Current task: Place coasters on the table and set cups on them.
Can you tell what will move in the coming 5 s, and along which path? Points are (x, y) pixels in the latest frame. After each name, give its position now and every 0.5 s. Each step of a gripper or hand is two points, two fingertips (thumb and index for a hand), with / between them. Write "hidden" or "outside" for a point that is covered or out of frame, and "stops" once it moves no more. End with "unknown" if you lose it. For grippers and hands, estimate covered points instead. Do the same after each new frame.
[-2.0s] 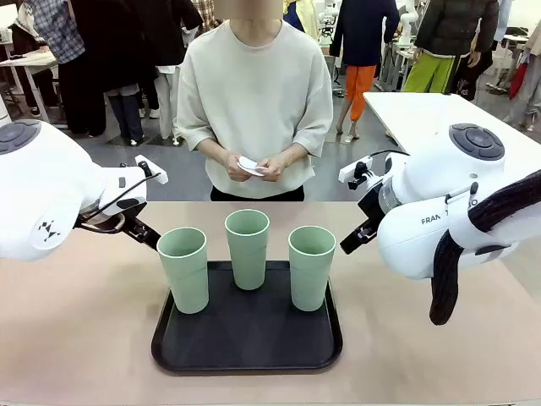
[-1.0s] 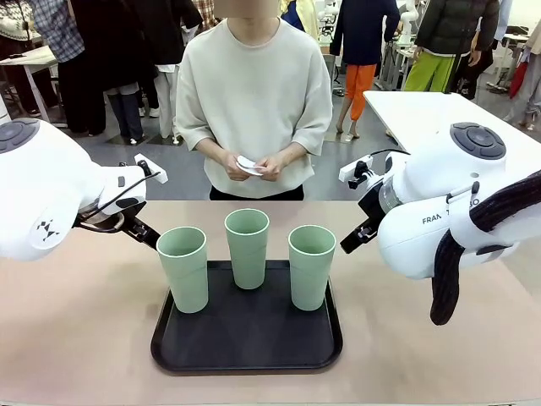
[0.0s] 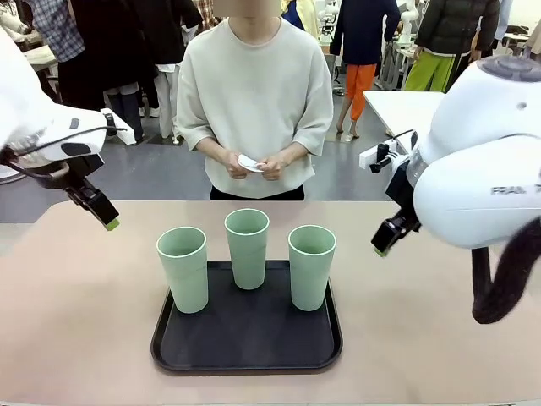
white scalloped coaster: (248, 162) (249, 164) (250, 165) (250, 166) (250, 166) (251, 164) (243, 164) (188, 169) (118, 221) (90, 241) (90, 241)
stack of white coasters: (251, 165) (252, 166) (254, 166) (253, 166) (251, 166) (253, 165) (252, 164) (253, 163) (259, 163) (255, 163) (239, 167)
hand on the left: (240, 156)/(248, 171) (241, 158)/(246, 170) (243, 160)/(245, 169) (242, 161)/(243, 169) (238, 162)/(242, 169) (239, 162)/(242, 170) (231, 160)/(237, 168) (177, 165)/(182, 173) (112, 213)/(107, 211) (144, 199)/(135, 201) (215, 168)/(214, 175)
hand on the right: (257, 162)/(258, 167) (258, 162)/(257, 169) (258, 162)/(257, 170) (259, 163)/(255, 171) (260, 163)/(254, 171) (261, 163)/(255, 170) (260, 162)/(252, 169) (261, 162)/(254, 168) (267, 161)/(260, 168) (263, 162)/(256, 168) (248, 164)/(240, 171)
robot's left gripper: (112, 227)/(85, 203) (104, 237)/(75, 214) (114, 222)/(86, 219) (38, 140)/(32, 176) outside outside outside stops
robot's right gripper: (414, 229)/(382, 251) (439, 238)/(403, 264) (426, 240)/(400, 255) (476, 226)/(481, 207) (531, 243)/outside outside outside stops

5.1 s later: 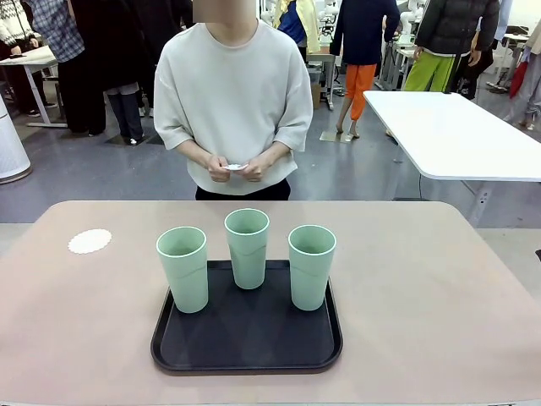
stack of white coasters: (235, 167) (230, 166) (234, 165) (243, 165) (249, 165) (251, 164) stops
hand on the left: (226, 165)/(227, 172) (222, 163)/(225, 171) (226, 162)/(228, 171) (234, 162)/(237, 170) (239, 162)/(242, 169) (242, 161)/(244, 168) (243, 161)/(245, 168) (244, 161)/(246, 168) stops
hand on the right: (244, 165)/(237, 172) (239, 164)/(232, 171) (243, 164)/(235, 171) (253, 163)/(245, 170) (259, 162)/(251, 169) (261, 162)/(253, 168) (262, 162)/(255, 167) (263, 161)/(256, 167) stops
robot's left gripper: outside outside outside outside (49, 234)/(33, 211) (82, 244)/(71, 220) (79, 243)/(68, 220) (92, 250)/(94, 218) (108, 261)/(124, 230) (120, 268)/(140, 241) (119, 269)/(139, 243)

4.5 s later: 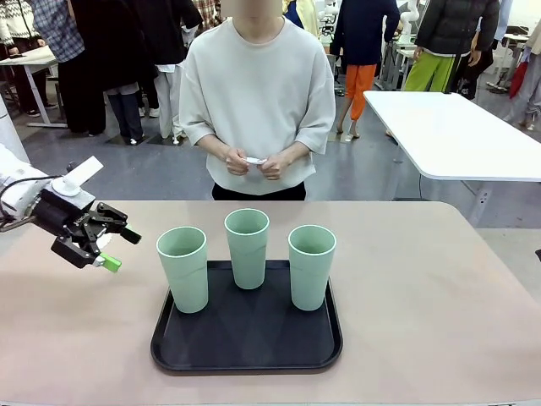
robot's left gripper: (120, 268)/(140, 241) (119, 269)/(139, 243) (124, 275)/(144, 247) (132, 270)/(149, 242) (131, 272)/(151, 243) (147, 265)/(165, 237) (160, 270)/(179, 241) (169, 277)/(189, 249) (175, 285)/(196, 256) (178, 289)/(199, 261) (173, 299)/(197, 271)

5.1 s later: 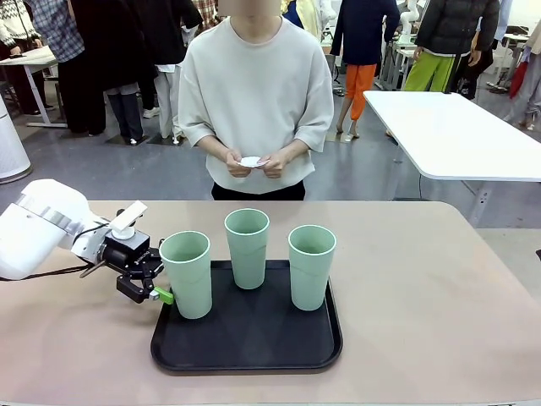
light green cup: (188, 274) (189, 275) (185, 271) (172, 260) (111, 178) (93, 161) (72, 148) (56, 147) (55, 153) (55, 157) (56, 160)
robot's left gripper: (174, 300)/(198, 271) (184, 303)/(207, 277) (189, 303)/(210, 278) (172, 289)/(196, 263) (119, 212)/(141, 189) (117, 205)/(138, 185) (73, 169)/(98, 156) (63, 168)/(84, 154) (64, 175)/(77, 158) (66, 178)/(78, 161) (65, 182)/(79, 165)

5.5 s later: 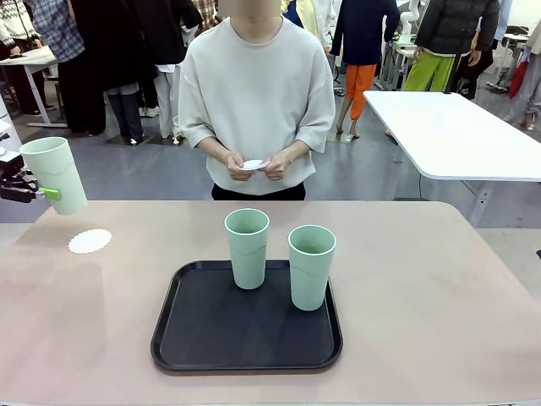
light green cup: (56, 175) (65, 187) (74, 200) (76, 205) (78, 209) stops
robot's left gripper: (62, 196)/(79, 181) (71, 212)/(86, 197) (81, 219)/(94, 203) (83, 224)/(96, 208) (84, 228)/(97, 212) (86, 230)/(98, 215) (86, 231)/(98, 215) (81, 235)/(96, 217) (81, 238)/(96, 220) (77, 243)/(94, 224) (66, 245)/(84, 226)

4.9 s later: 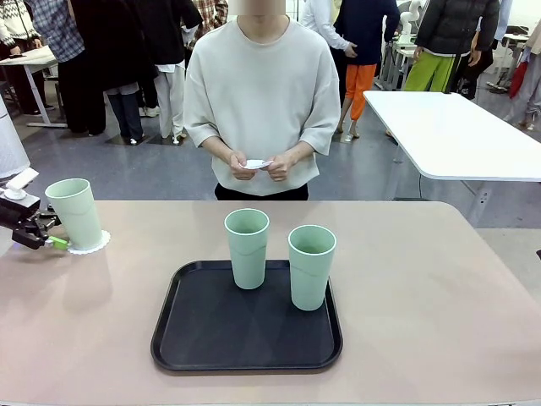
robot's left gripper: (68, 246)/(86, 227) (58, 238)/(74, 219) (26, 205)/(40, 180) (17, 182)/(28, 153) (7, 195)/(6, 172) (19, 226)/(22, 208) (16, 223)/(18, 205) (29, 229)/(32, 218) outside/(8, 212) outside outside

